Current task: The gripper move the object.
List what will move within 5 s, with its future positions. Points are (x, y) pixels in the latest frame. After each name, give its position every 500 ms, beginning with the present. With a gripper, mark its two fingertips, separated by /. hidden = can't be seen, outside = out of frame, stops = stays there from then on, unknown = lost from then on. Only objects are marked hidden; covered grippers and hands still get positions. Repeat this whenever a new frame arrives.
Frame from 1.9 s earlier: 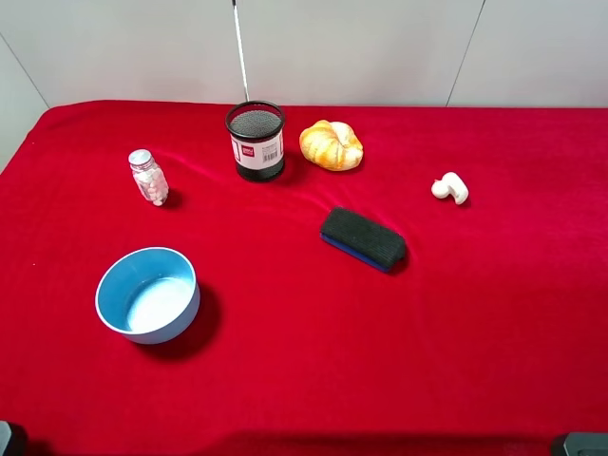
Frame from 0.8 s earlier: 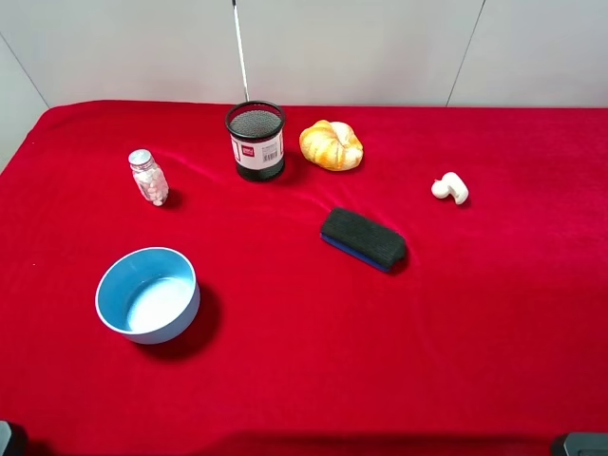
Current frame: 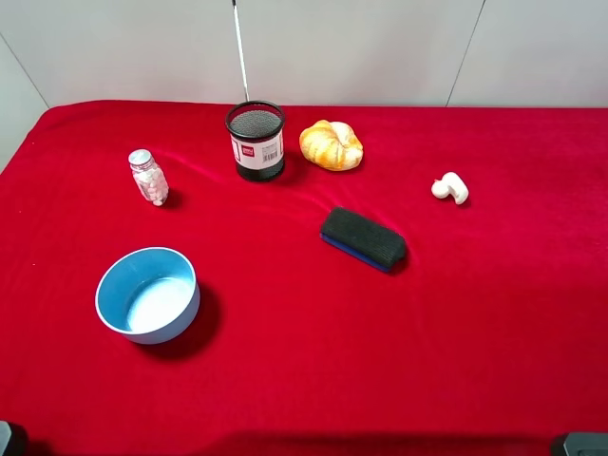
black robot gripper: outside outside (550, 175)/(602, 153) (443, 159)/(537, 109) (332, 171)/(418, 99) (234, 204)/(318, 129) (160, 238)/(247, 161) (112, 257)/(202, 190) (106, 275)/(189, 213) (124, 283)/(196, 225) (148, 281)/(212, 228)

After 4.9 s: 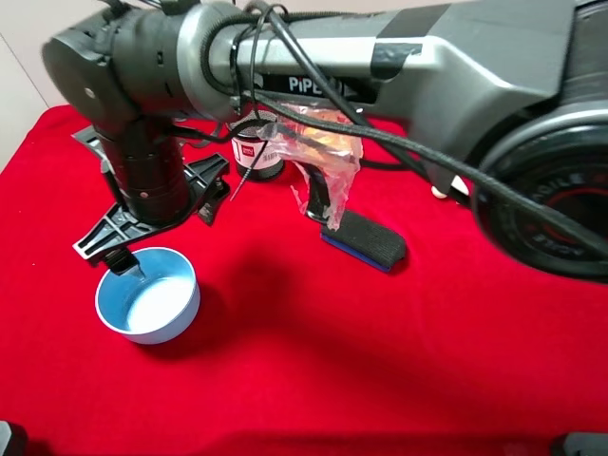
light blue bowl: (148, 295) (148, 295) (148, 295) (148, 295) (152, 292) (158, 288) (156, 283) (144, 265) (133, 243) (136, 206) (168, 168)
black robot gripper: (143, 280)/(209, 225) (162, 285)/(222, 236) (173, 295)/(230, 247) (184, 289)/(221, 258) (194, 279)/(211, 266) (201, 274)/(206, 270) (200, 269)/(206, 265) (193, 250)/(199, 246) (186, 229)/(194, 224) (190, 197)/(198, 191) (221, 161)/(229, 155)

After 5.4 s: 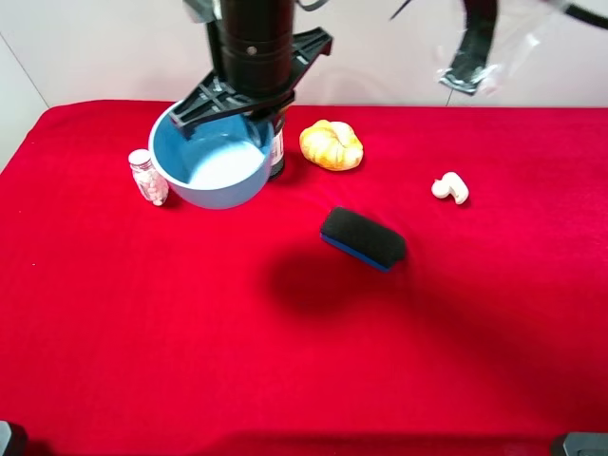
light blue bowl: (212, 151) (271, 128) (337, 104) (411, 87) (459, 91) (471, 100) (482, 109) (491, 123) (486, 140) (484, 145) (484, 145)
black robot gripper: (261, 146)/(271, 140) (314, 128)/(323, 124) (373, 110)/(382, 106) (441, 97)/(449, 94) (484, 101)/(493, 99) (495, 111)/(503, 109) (506, 121)/(513, 119) (513, 135)/(520, 133) (507, 150)/(517, 148) (498, 152)/(528, 150) (491, 148)/(540, 147)

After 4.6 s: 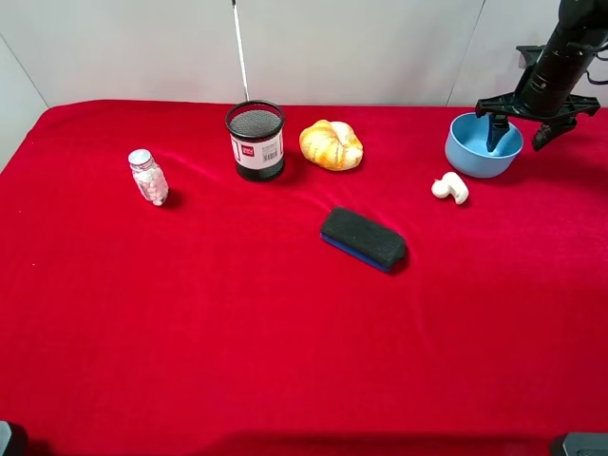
black robot gripper: (490, 151)/(536, 150) (492, 147)/(542, 146) (508, 131)/(565, 132) (512, 106)/(573, 109) (489, 103)/(550, 103) (503, 122)/(571, 118) (523, 134)/(596, 129) outside outside outside outside

